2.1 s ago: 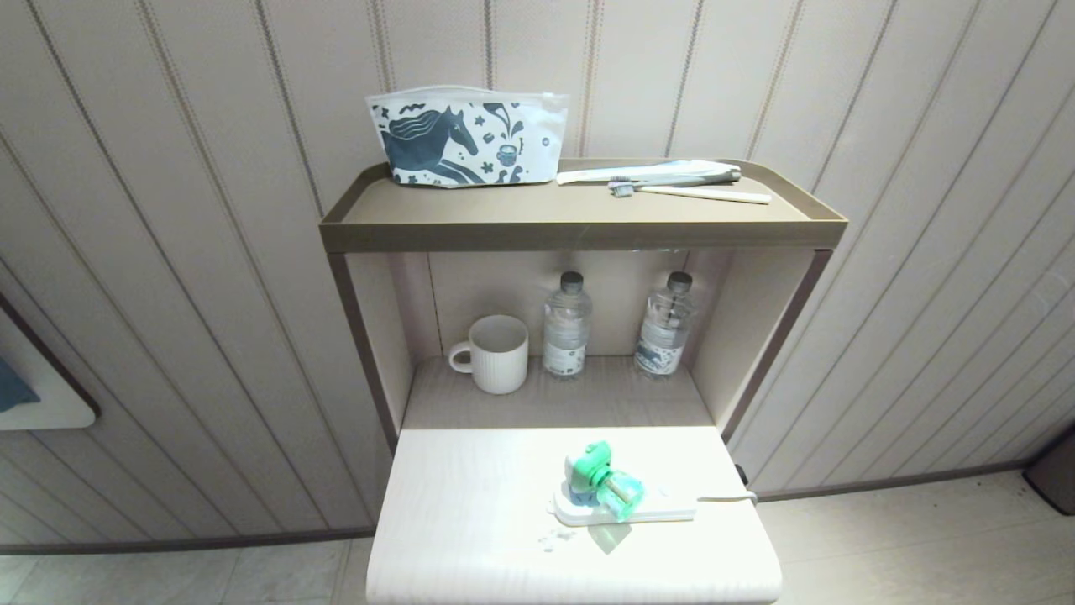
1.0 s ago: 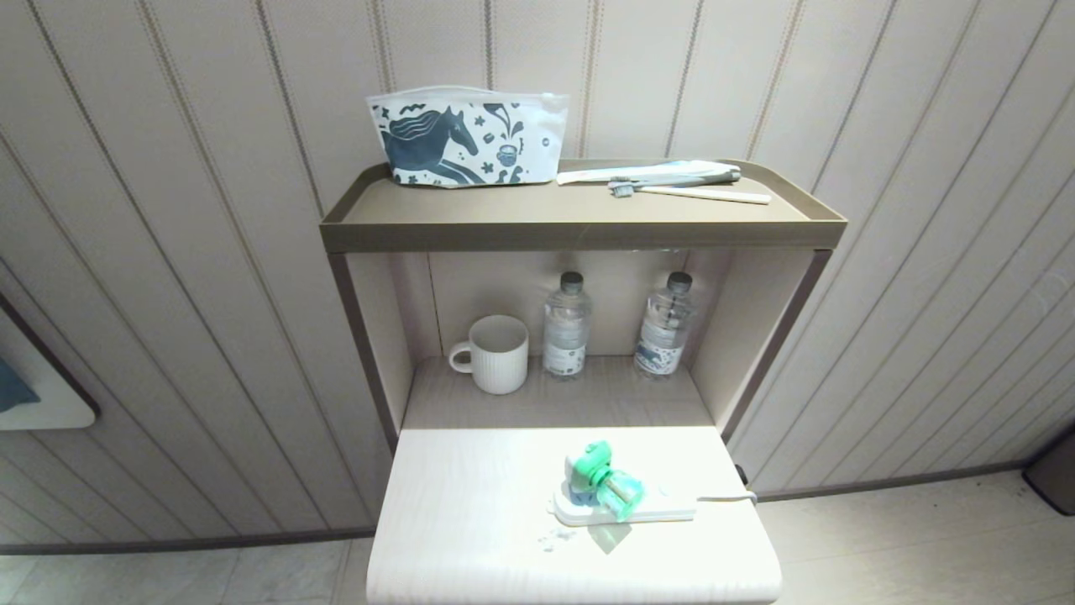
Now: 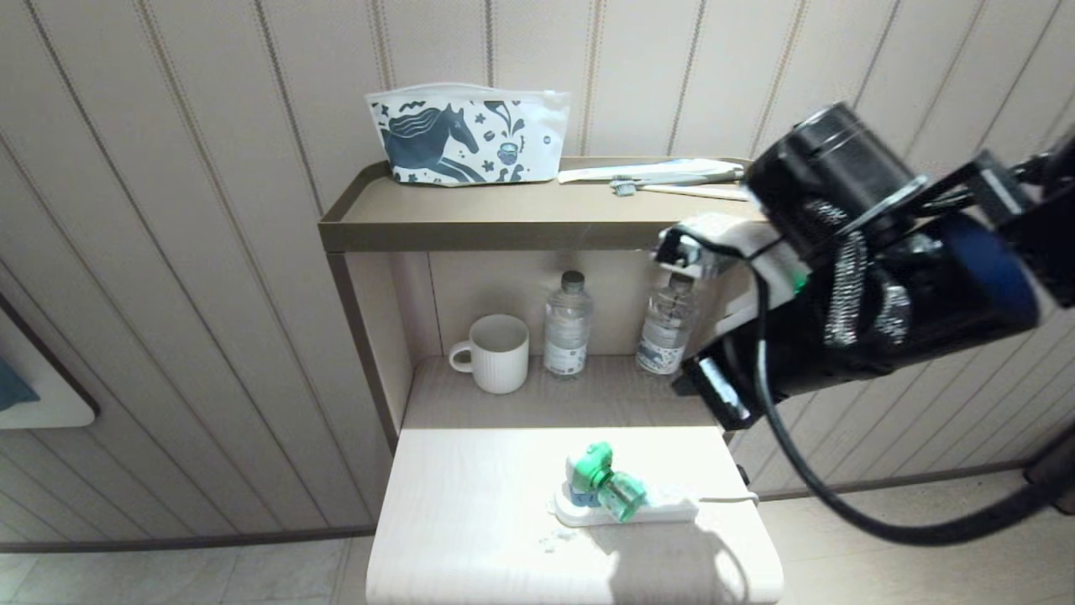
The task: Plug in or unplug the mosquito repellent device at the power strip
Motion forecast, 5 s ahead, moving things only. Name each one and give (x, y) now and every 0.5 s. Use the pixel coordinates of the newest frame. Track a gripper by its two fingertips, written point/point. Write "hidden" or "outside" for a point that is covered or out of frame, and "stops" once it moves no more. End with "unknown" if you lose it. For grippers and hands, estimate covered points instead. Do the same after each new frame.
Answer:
white power strip: (625, 504) (625, 504) (625, 504) (625, 504) (625, 504) (623, 502) (620, 499) (619, 496) (617, 488) stops
robot's left gripper: outside outside outside outside outside outside (87, 461)/(89, 462) (396, 485)/(397, 487) (494, 501)/(495, 502) (529, 516)/(531, 517) (548, 505)/(550, 506)
robot's right gripper: (678, 392)/(680, 390) (625, 450)/(643, 430) (600, 482)/(639, 429) (570, 505)/(614, 442) (572, 504)/(603, 458) (575, 498)/(600, 462) (568, 492)/(594, 457) (567, 484)/(593, 451) (563, 478)/(589, 446) stops

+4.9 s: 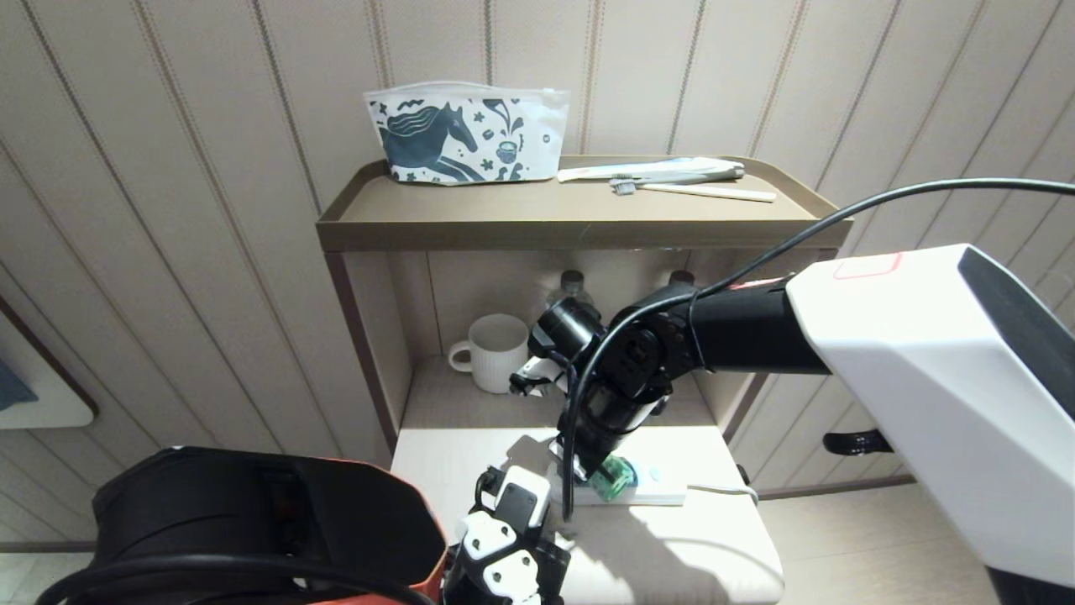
green and white mosquito repellent device: (598, 460) (601, 456) (601, 454) (601, 453) (602, 451) (605, 443) (607, 434) (633, 435) (685, 447) (740, 460) (750, 445)
robot's left gripper: (547, 506)/(549, 507) (560, 488)/(561, 489) (564, 481)/(566, 482) (567, 486)/(568, 487) (566, 491)/(568, 492) (566, 494)/(568, 495) (562, 452)/(564, 453) (437, 411)/(439, 412) (208, 417)/(210, 417) outside outside
robot's right gripper: (563, 474)/(589, 443) (563, 475)/(589, 444) (562, 474)/(587, 443) (561, 475)/(587, 444) (560, 462)/(587, 431) (563, 451)/(590, 420) (573, 443)/(601, 414) (597, 445)/(625, 414) (636, 459)/(666, 425) (693, 470)/(725, 433) (717, 465)/(752, 428)

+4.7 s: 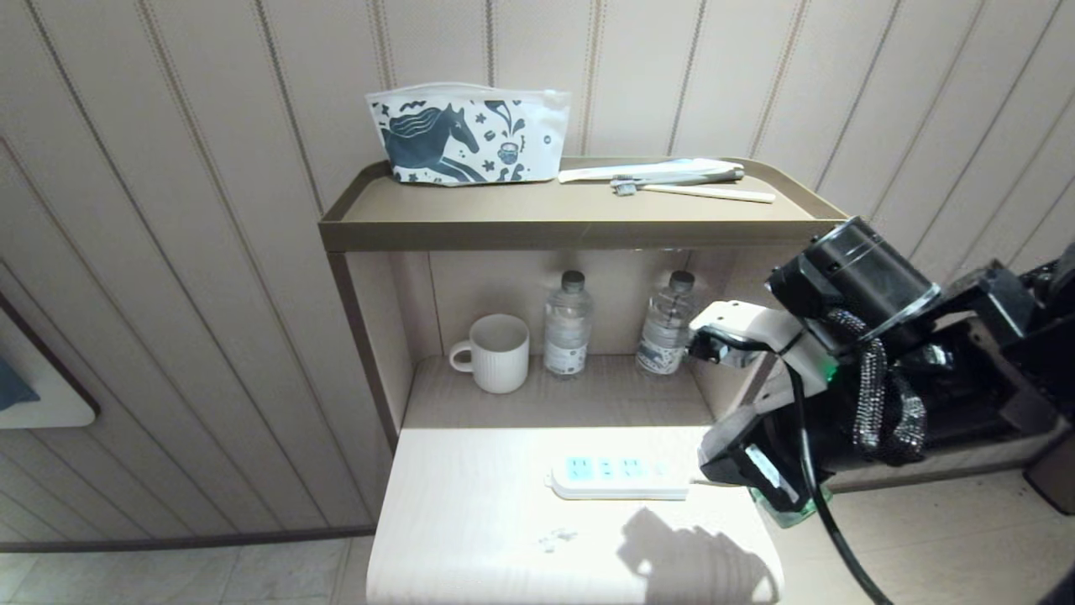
green and white mosquito repellent device: (758, 464) (746, 436) (749, 419) (757, 409) (755, 401) (753, 394) (754, 393) (754, 393) (757, 392) (762, 388) (776, 380)
white power strip: (620, 477) (620, 477) (620, 477) (620, 477) (620, 477) (620, 477) (620, 477) (620, 477) (624, 464) (631, 440) (643, 398)
robot's right gripper: (709, 475)/(742, 437) (707, 447)/(743, 411) (697, 391)/(740, 367) (713, 403)/(759, 377) (707, 382)/(755, 358) (708, 382)/(757, 359) (710, 379)/(758, 357) (710, 380)/(758, 357) (710, 379)/(758, 357) (713, 376)/(762, 354) (726, 366)/(777, 344)

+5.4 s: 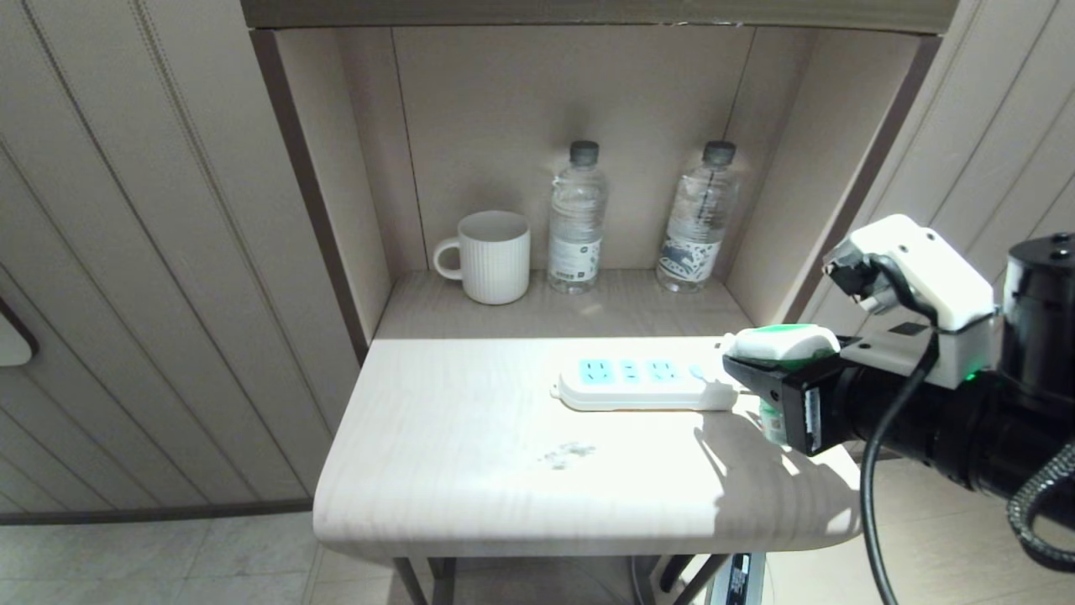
green and white mosquito repellent device: (779, 376) (754, 327) (714, 324) (669, 333) (625, 341) stops
robot's right gripper: (726, 361)/(778, 339) (702, 303)/(768, 285) (649, 303)/(710, 290) (600, 331)/(656, 319) (581, 348)/(635, 335) (576, 348)/(655, 329) (576, 334)/(672, 312) (584, 298)/(700, 277) (626, 245)/(759, 227) (796, 230)/(850, 218) outside

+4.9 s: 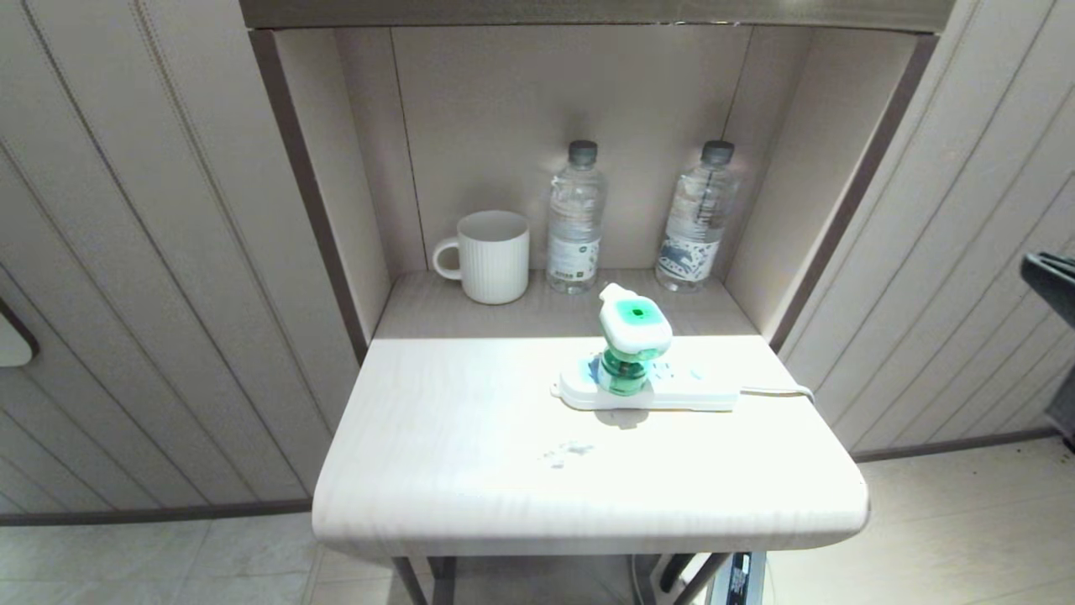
robot's right gripper: (1014, 266)/(1020, 265) outside outside outside outside outside outside outside outside (956, 199)/(959, 200) (722, 235)/(727, 235)

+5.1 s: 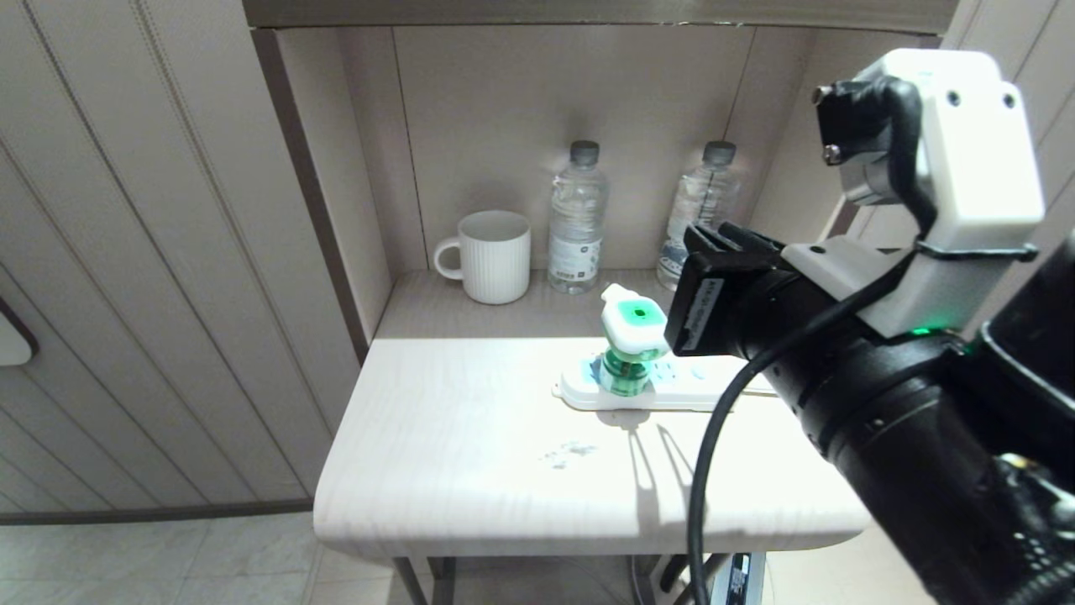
green and white mosquito repellent device: (632, 341) (632, 341) (632, 341) (632, 341) (632, 341) (632, 341) (632, 341) (636, 340) (657, 306) (731, 305) (863, 349)
robot's right gripper: (692, 230)/(720, 229) (630, 260)/(726, 257) (600, 300)/(711, 292) (586, 299)/(698, 290) (577, 293)/(691, 281) (574, 301)/(686, 285) (570, 305)/(679, 284) (603, 295)/(663, 284) (605, 262)/(668, 250) (667, 224)/(744, 194) (826, 184)/(904, 157)

